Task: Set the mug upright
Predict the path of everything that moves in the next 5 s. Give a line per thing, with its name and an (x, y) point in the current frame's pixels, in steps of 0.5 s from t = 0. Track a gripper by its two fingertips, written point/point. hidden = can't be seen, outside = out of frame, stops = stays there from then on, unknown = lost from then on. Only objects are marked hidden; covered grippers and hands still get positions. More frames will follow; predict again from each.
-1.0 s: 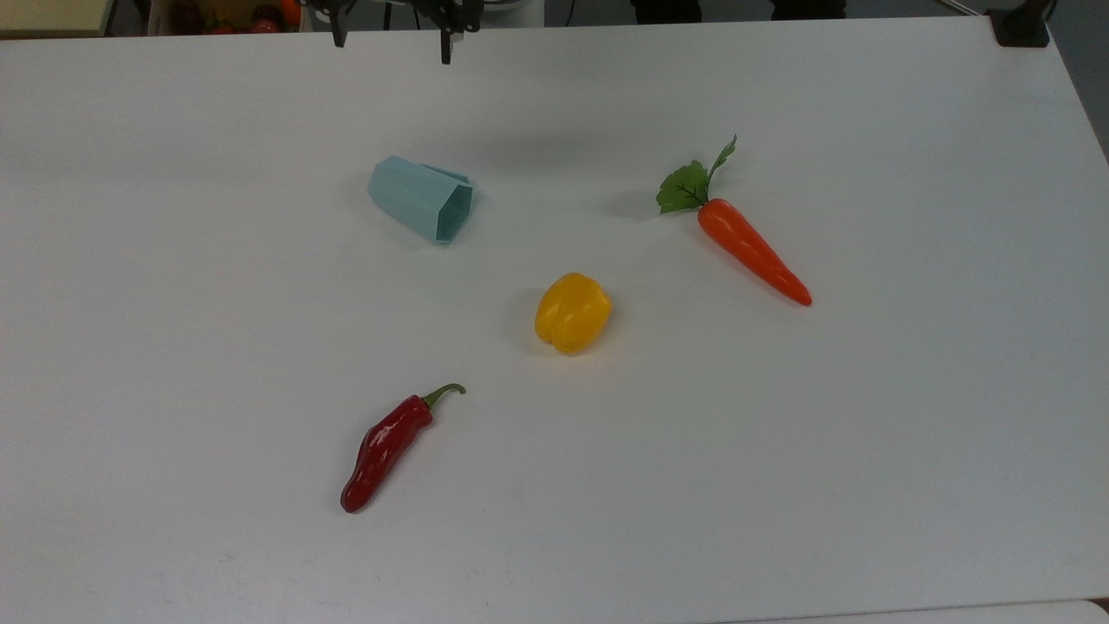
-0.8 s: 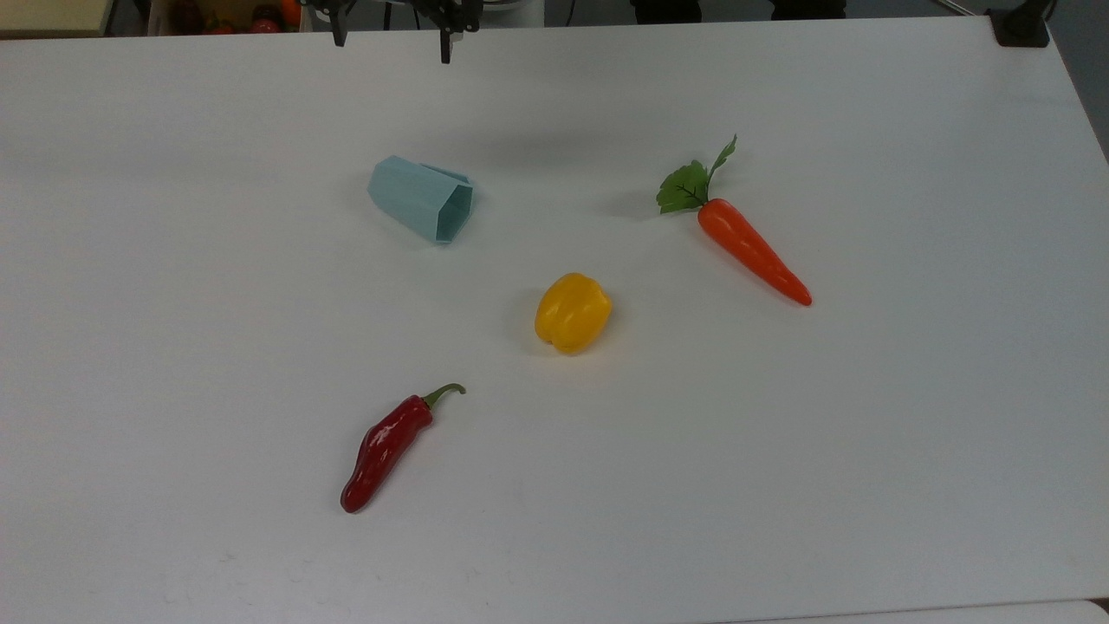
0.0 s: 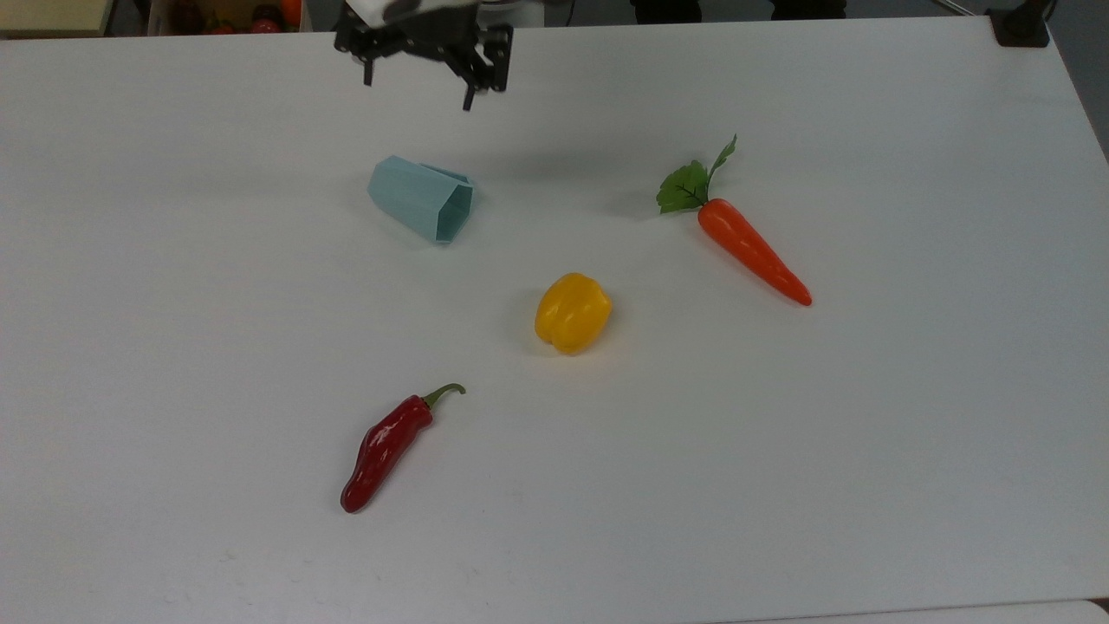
light blue hexagonal mug: (421, 198) (421, 198) (421, 198) (420, 196) (419, 187) (421, 177) (434, 185) (481, 228) (468, 218) stops
gripper: (375, 78)/(463, 102) (412, 137)/(480, 176) (421, 165)/(478, 202) (408, 170)/(444, 194) (402, 163)/(417, 173) (396, 154)/(401, 158) (404, 177)/(411, 179) (449, 228)/(457, 228) (420, 226)/(469, 219) (373, 173)/(459, 178) (352, 44)/(444, 58)

